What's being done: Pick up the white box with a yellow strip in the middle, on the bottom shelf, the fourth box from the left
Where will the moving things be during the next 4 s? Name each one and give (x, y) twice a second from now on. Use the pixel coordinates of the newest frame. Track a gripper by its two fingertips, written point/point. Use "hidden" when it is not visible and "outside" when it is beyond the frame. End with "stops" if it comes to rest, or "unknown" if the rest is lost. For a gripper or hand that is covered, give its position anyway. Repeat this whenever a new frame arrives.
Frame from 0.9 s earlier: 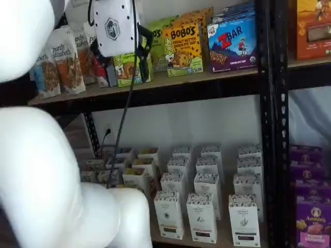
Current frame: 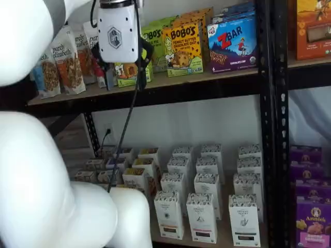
gripper: (111, 82)/(141, 84) (120, 94)/(148, 95) (128, 109)/(155, 109) (129, 125)/(154, 124) (130, 139)/(153, 139) (133, 152)/(155, 152) (135, 163)/(156, 163) (138, 170)/(158, 170) (141, 176)/(160, 176)

